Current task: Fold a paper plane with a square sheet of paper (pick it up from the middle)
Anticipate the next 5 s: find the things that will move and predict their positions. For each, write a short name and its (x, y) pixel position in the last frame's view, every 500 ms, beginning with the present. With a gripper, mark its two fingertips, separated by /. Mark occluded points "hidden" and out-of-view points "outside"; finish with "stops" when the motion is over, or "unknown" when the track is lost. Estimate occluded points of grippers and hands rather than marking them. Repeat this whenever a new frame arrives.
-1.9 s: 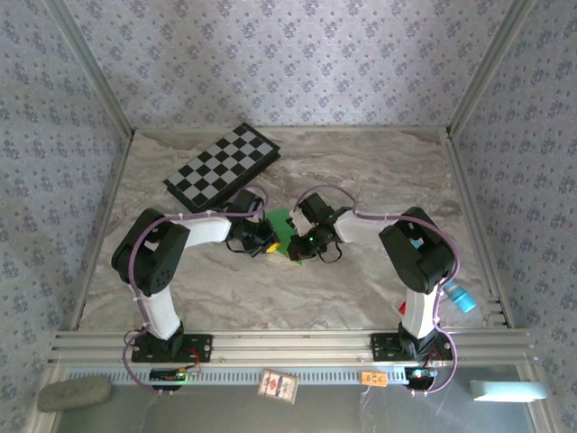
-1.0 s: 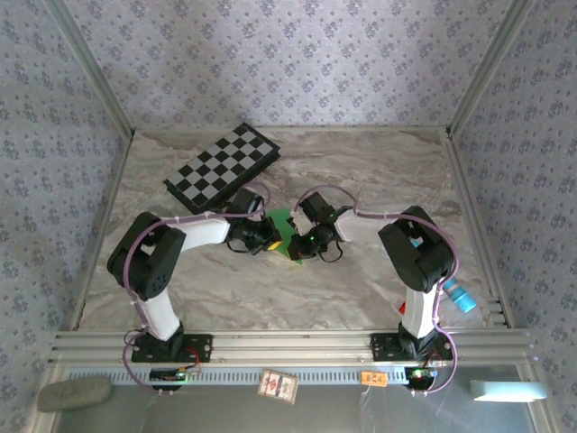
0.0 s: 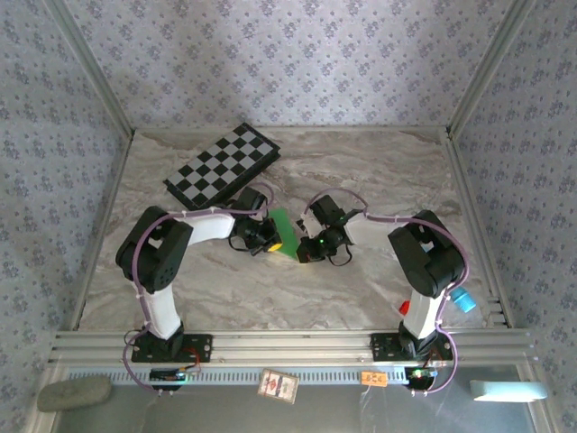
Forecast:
robot's left gripper: (279, 246)/(279, 246) (281, 243)/(281, 243) (282, 241)/(282, 241) (286, 244)/(287, 243) (282, 245)/(282, 245) (264, 240)/(265, 239) (254, 227)/(260, 222) (272, 232)/(278, 228) (276, 237)/(279, 235) stops
robot's right gripper: (300, 260)/(300, 260) (293, 244)/(294, 244) (293, 249)/(293, 249) (293, 249)/(294, 249) (294, 249)/(294, 249) (293, 248)/(293, 248) (289, 238)/(292, 239) (285, 231)/(289, 230) (289, 239)/(292, 238) (292, 244)/(295, 243) (293, 247)/(294, 247)

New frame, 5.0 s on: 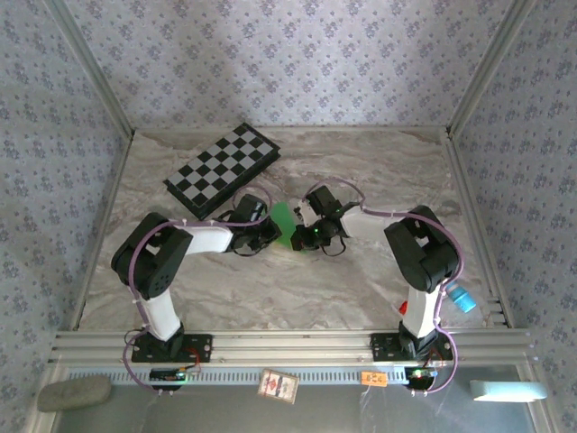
green folded paper: (280, 226) (281, 225) (281, 224) (281, 224) (280, 223) (281, 223) (282, 223) (279, 220) (275, 219) (272, 220) (270, 221)
robot's left gripper: (277, 236)/(279, 235) (278, 236)/(280, 235) (278, 234)/(282, 232) (267, 239)/(271, 235) (270, 235)/(273, 231) (275, 229)/(278, 226) (277, 230)/(279, 229) (273, 226)/(274, 225) (272, 222)/(273, 221) (271, 221)/(272, 219) (266, 220)/(270, 215)
robot's right gripper: (293, 247)/(294, 247) (301, 252)/(303, 252) (293, 235)/(294, 235) (295, 236)/(297, 236) (294, 236)/(296, 236) (295, 236)/(296, 236) (294, 235)/(297, 235) (293, 226)/(306, 220) (284, 237)/(294, 228) (283, 238)/(291, 230) (285, 236)/(287, 233)

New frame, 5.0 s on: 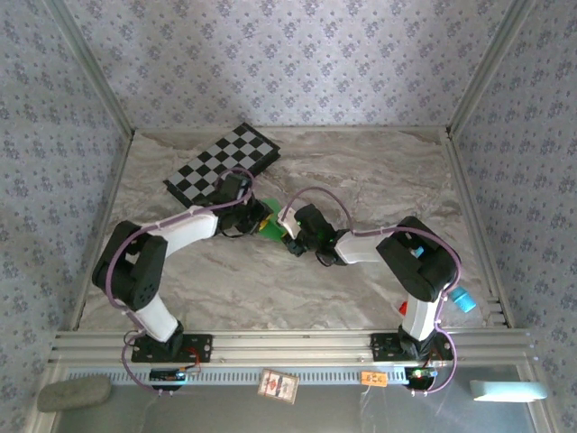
green folded paper: (270, 221) (269, 223) (267, 226) (265, 230) (262, 236) (263, 235) (266, 234) (270, 234) (273, 234) (285, 231) (294, 230)
robot's left gripper: (266, 220)/(270, 215) (251, 230)/(254, 226) (259, 233)/(261, 230) (260, 237)/(262, 234) (259, 239)/(261, 236) (255, 240)/(257, 237) (260, 240)/(262, 238) (263, 240)/(265, 238) (264, 239)/(266, 237) (267, 234)/(272, 230) (283, 234)/(286, 230)
robot's right gripper: (285, 236)/(287, 233) (286, 237)/(288, 235) (285, 238)/(286, 237) (283, 240)/(284, 240) (283, 244)/(283, 244) (283, 244)/(284, 244) (287, 246)/(289, 245) (286, 244)/(290, 242) (285, 242)/(286, 241) (298, 243)/(298, 243) (305, 242)/(306, 242)

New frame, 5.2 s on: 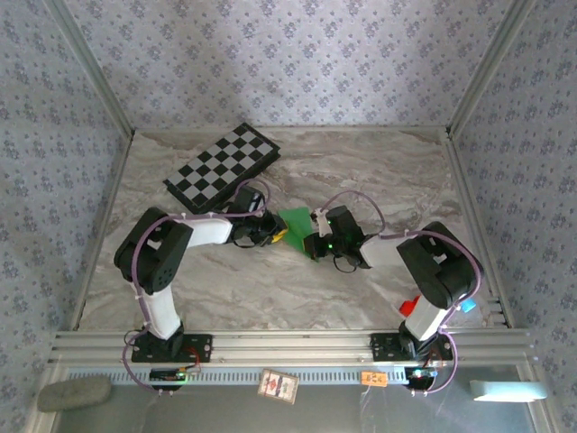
green folded paper: (297, 231) (294, 234) (291, 235) stops

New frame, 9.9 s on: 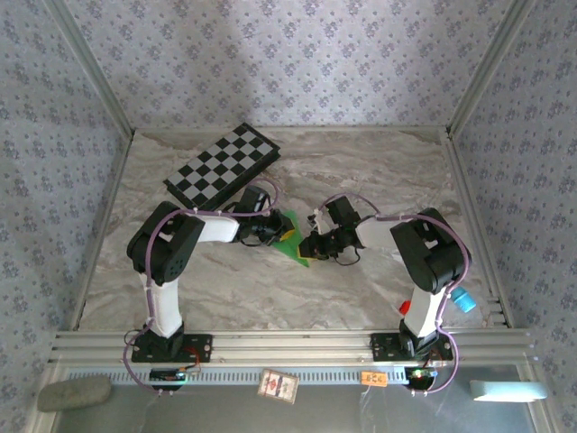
robot's left gripper: (292, 232)/(294, 230) (292, 232)/(294, 230) (289, 227)/(291, 226) (289, 229)/(291, 228) (287, 231)/(289, 229) (284, 228)/(286, 227) (292, 222)/(294, 220) (298, 237)/(299, 236) stops
robot's right gripper: (298, 255)/(301, 256) (300, 256)/(303, 257) (307, 256)/(310, 256) (307, 256)/(310, 256) (307, 256)/(310, 256) (308, 257)/(311, 256) (309, 257)/(311, 257) (309, 257)/(311, 257) (309, 257)/(311, 257) (309, 258)/(311, 258) (312, 262)/(315, 262)

